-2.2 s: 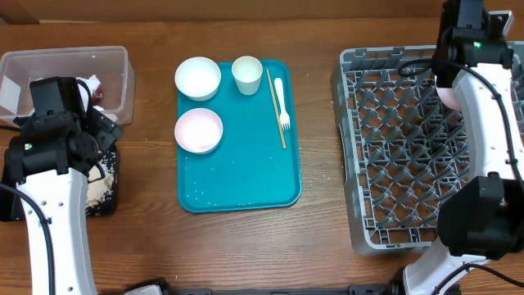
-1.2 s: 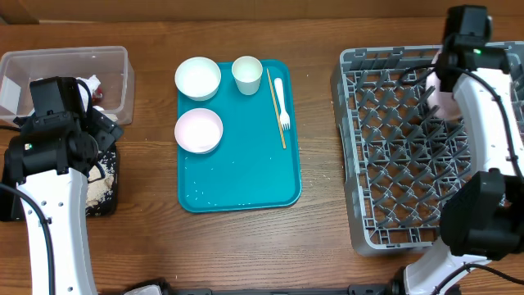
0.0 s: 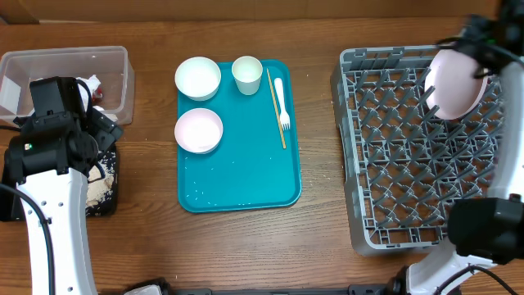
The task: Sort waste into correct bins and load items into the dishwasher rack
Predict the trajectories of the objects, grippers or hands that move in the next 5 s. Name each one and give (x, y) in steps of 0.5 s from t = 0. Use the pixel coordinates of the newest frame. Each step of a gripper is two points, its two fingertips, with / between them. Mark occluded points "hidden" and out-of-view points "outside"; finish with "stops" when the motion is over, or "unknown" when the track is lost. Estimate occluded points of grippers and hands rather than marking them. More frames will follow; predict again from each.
robot's right gripper: (471, 42)/(503, 59) outside (496, 73)/(496, 73) (506, 74)/(506, 74) (489, 81)/(489, 81) (476, 81)/(476, 81) (481, 58)/(487, 64) (364, 26)/(396, 39) (242, 85)/(274, 82) (205, 134)/(228, 131) (208, 135)/(229, 133)

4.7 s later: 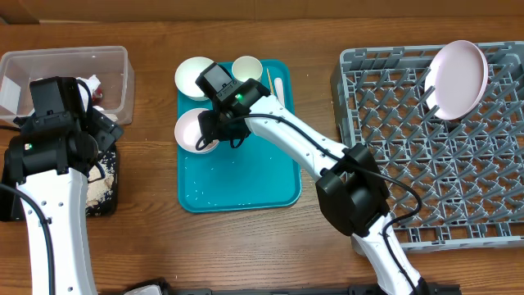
pink bowl: (199, 131) (199, 131) (205, 133) (228, 141) (251, 142) stops
robot's left gripper: (72, 173)/(103, 134) (72, 173)/(103, 134) (72, 173)/(103, 134) (72, 173)/(103, 134) (72, 173)/(103, 134) (72, 173)/(103, 134) (72, 173)/(103, 134) (86, 168)/(114, 128) (183, 131)/(216, 110) (218, 137)/(247, 123) (226, 140)/(245, 131)
robot's right gripper: (205, 136)/(226, 133) (210, 134)/(230, 132) (224, 138)/(230, 137) (256, 141)/(256, 141) (274, 147)/(289, 144) (263, 129)/(301, 123) (324, 80)/(367, 91) (325, 82)/(369, 94) (324, 79)/(367, 91) stops

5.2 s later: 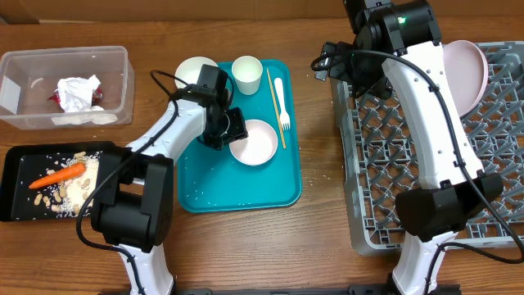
pink bowl: (253, 143) (258, 129) (259, 122) (268, 120) (273, 119) (274, 117) (273, 116) (271, 116) (277, 113) (289, 109) (315, 111)
robot's left gripper: (233, 139)/(246, 134) (239, 136)/(239, 136) (243, 132)/(243, 132) (253, 130)/(253, 130) (260, 128)/(260, 128) (261, 126)/(261, 126) (261, 125)/(261, 125) (258, 128)/(266, 122) (262, 128)/(267, 124) (259, 118)/(268, 113) (242, 119)/(255, 114)
robot's right gripper: (324, 77)/(367, 89) (309, 82)/(351, 93) (273, 107)/(306, 117) (269, 109)/(303, 119) (266, 112)/(301, 121) (271, 114)/(297, 121) (271, 117)/(291, 121) (273, 117)/(289, 121) (280, 116)/(295, 119) (294, 110)/(310, 114) (342, 89)/(359, 93)

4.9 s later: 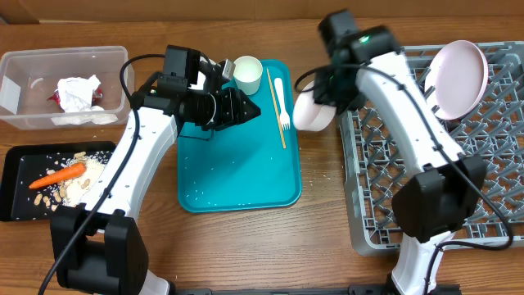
pink bowl: (314, 107) (317, 122) (318, 123) (318, 123) (318, 123) (318, 124) (346, 112) (399, 88) (433, 113) (433, 129) (436, 128)
robot's left gripper: (246, 116)/(258, 111) (238, 120)/(253, 114) (191, 141)/(217, 123) (167, 150)/(198, 125) stops
robot's right gripper: (323, 101)/(339, 104) (389, 90)/(409, 97) (306, 103)/(326, 104) (293, 116)/(309, 115) (289, 126)/(301, 126) (296, 127)/(296, 127) (303, 110)/(303, 110) (388, 73)/(388, 73) (442, 95)/(442, 95) (443, 115)/(443, 115) (445, 116)/(445, 116)

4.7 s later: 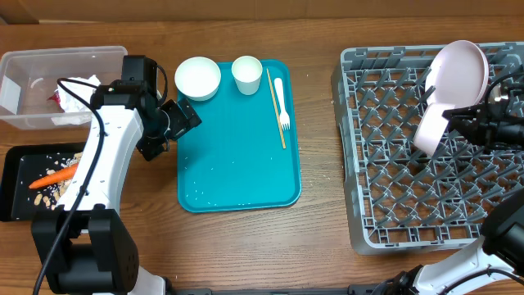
pink bowl: (434, 129) (437, 127) (439, 127) (445, 133) (457, 161) stops
robot's left gripper: (164, 149)/(196, 124) (164, 149)/(196, 124) (164, 148)/(196, 123) (164, 148)/(196, 123) (164, 148)/(196, 123) (165, 147)/(196, 122) (163, 142)/(194, 117) (157, 139)/(188, 113) (154, 144)/(185, 118) (153, 151)/(185, 125) (153, 150)/(185, 125)
robot's right gripper: (443, 115)/(443, 115) (446, 115)/(446, 115) (443, 115)/(443, 115) (460, 122)/(461, 122) (497, 157)/(499, 160) (458, 114)/(486, 148) (331, 89)/(364, 96) (271, 112)/(302, 114) (247, 105)/(281, 103) (246, 100)/(275, 98) (252, 106)/(280, 104)

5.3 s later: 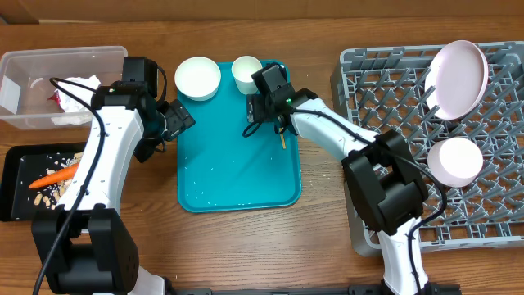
wooden chopstick: (276, 108) (276, 108) (274, 109) (272, 111) (269, 111) (269, 116) (286, 110) (346, 68) (365, 94) (363, 117) (363, 129)
robot's right gripper: (253, 107)/(281, 106) (253, 110)/(281, 109) (254, 117)/(277, 116) (264, 123)/(275, 123) (267, 131)/(275, 131) (275, 139)/(276, 139) (279, 131)/(279, 131) (355, 94)/(355, 94) (364, 114)/(364, 114) (346, 117)/(382, 117) (293, 93)/(330, 90)

